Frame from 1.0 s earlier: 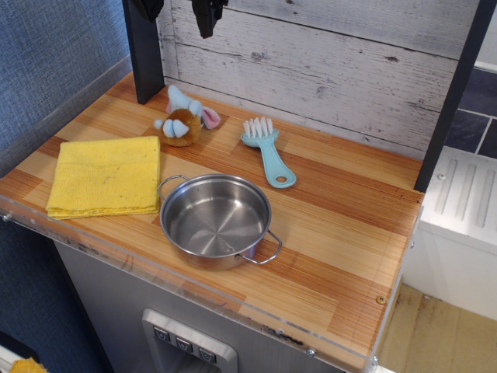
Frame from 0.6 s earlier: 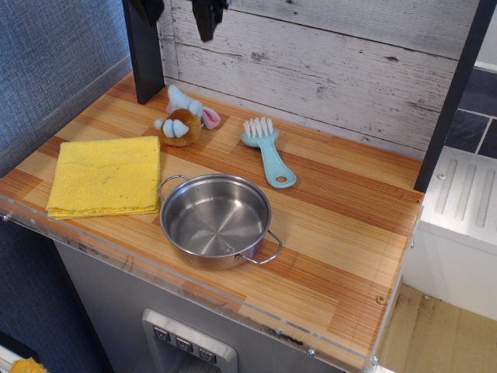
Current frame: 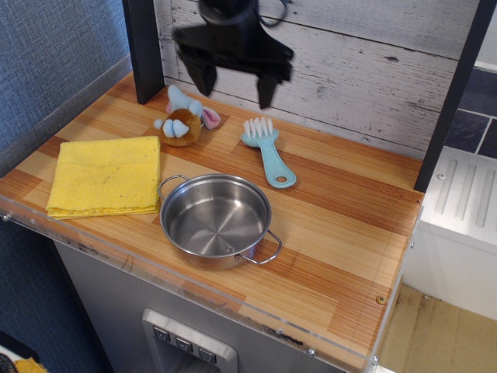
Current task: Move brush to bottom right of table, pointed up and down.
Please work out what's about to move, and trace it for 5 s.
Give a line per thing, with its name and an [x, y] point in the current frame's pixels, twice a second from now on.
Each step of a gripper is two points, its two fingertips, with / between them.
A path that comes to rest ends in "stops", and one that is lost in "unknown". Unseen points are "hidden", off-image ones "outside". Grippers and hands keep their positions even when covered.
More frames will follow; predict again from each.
light blue brush: [269, 152] [269, 152] [273, 150] [272, 152] [275, 146] [289, 126] [326, 108] [346, 150] [344, 203] [341, 255] [343, 274]
black robot gripper: [207, 96]/[264, 108] [243, 145]/[300, 151] [264, 173]/[318, 170] [261, 172]/[294, 170] [262, 165]/[291, 164] [274, 147]/[305, 145] [307, 129]/[341, 130] [321, 167]/[358, 177] [320, 217]/[355, 233] [319, 267]/[351, 289] [321, 285]/[351, 308]

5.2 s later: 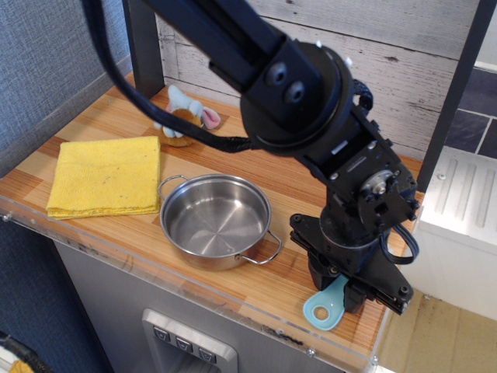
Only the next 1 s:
light blue brush: [344, 278] [326, 281] [326, 281]
black robot gripper: [322, 289]/[352, 312] [295, 281]/[353, 314] [301, 246]/[364, 281]

